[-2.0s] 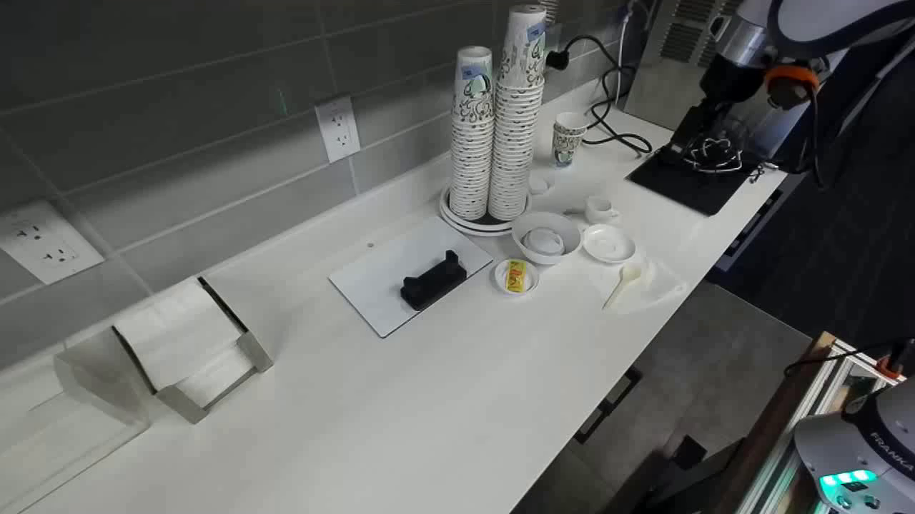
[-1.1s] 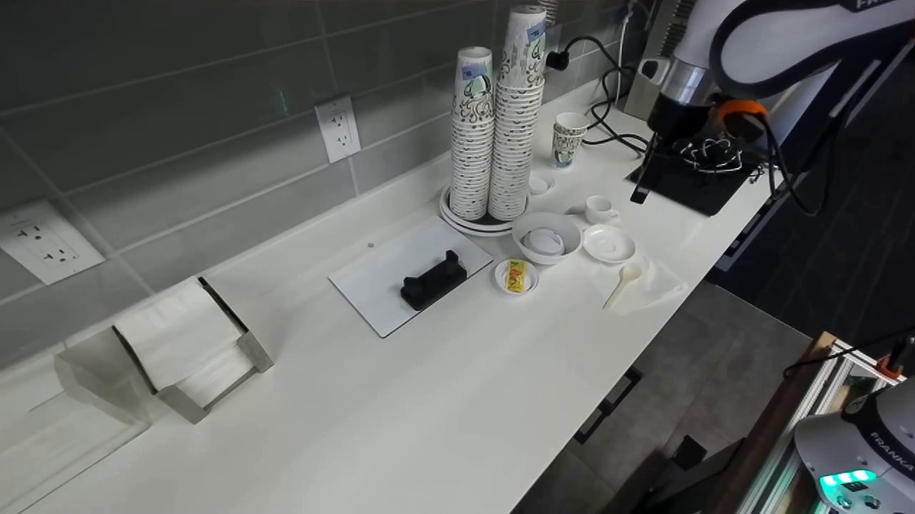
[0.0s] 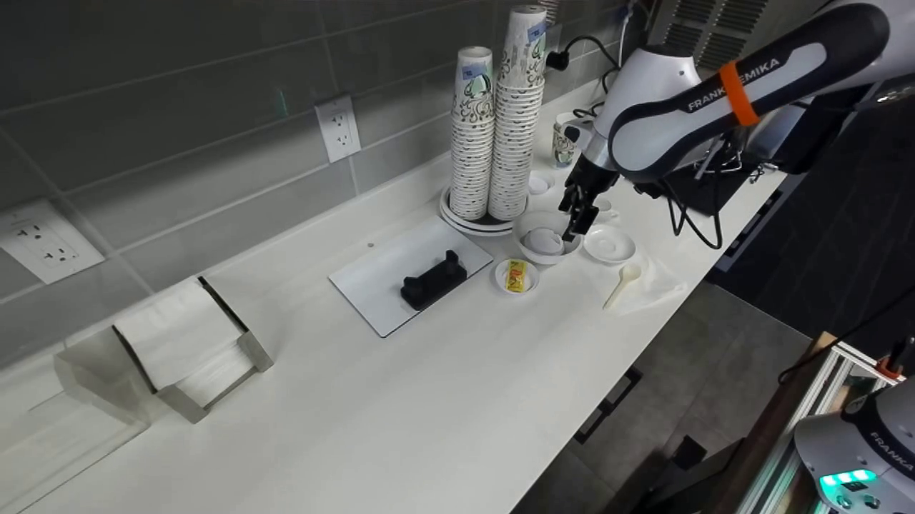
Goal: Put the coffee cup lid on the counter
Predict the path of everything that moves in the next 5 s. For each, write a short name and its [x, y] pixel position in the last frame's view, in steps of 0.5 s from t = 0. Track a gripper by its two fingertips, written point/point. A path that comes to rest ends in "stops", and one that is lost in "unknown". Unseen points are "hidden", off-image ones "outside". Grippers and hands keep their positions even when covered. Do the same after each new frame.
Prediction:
gripper: [563, 210]/[567, 238] [547, 221]/[549, 248] [546, 223]/[547, 249] [545, 224]/[544, 250] [545, 227]/[544, 252] [546, 231]/[544, 255] [546, 232]/[545, 255] [545, 231]/[544, 254] [544, 229]/[542, 250] [544, 222]/[541, 244] [550, 216]/[546, 238]

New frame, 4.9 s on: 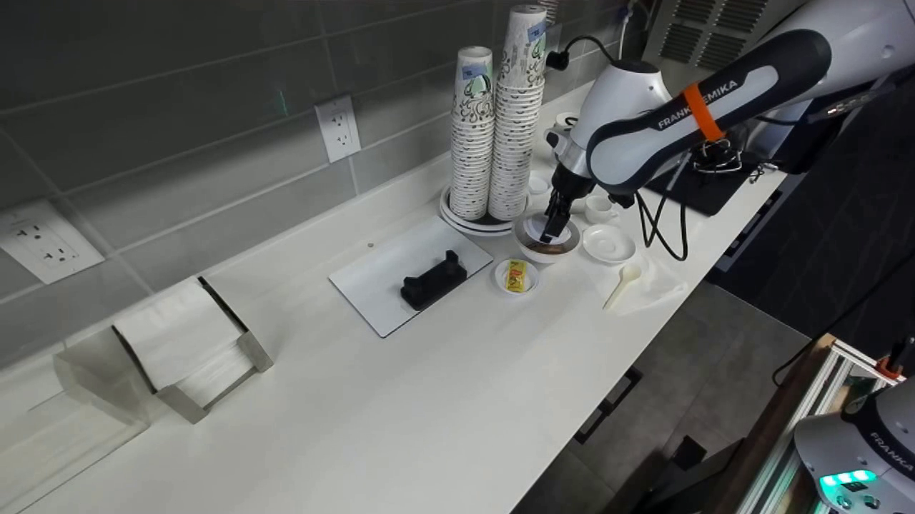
white coffee cup lid: [546, 228] [553, 218] [569, 203] [586, 186] [603, 170] [603, 171] [602, 173] [602, 175] [596, 181] [591, 188] [589, 190]
gripper: [548, 218]/[544, 239] [556, 207]/[551, 229] [567, 193]/[560, 214] [589, 175]/[578, 194] [612, 162]/[598, 178] [624, 152]/[608, 165] [618, 154]/[601, 165] [611, 168]/[592, 177] [606, 179]/[586, 187] [604, 181]/[583, 190] [609, 175]/[587, 185]

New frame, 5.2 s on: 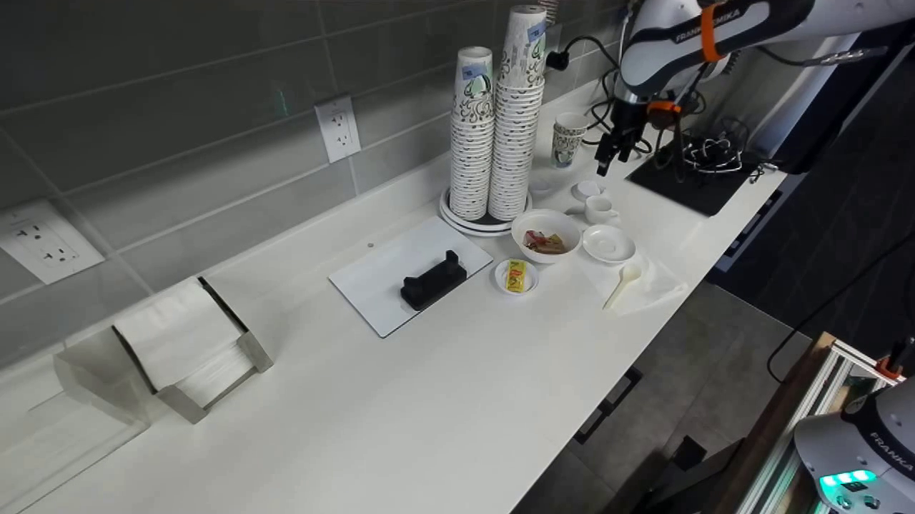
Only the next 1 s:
gripper: [623, 160]/[603, 173] [627, 149]/[612, 171] [636, 130]/[611, 153]

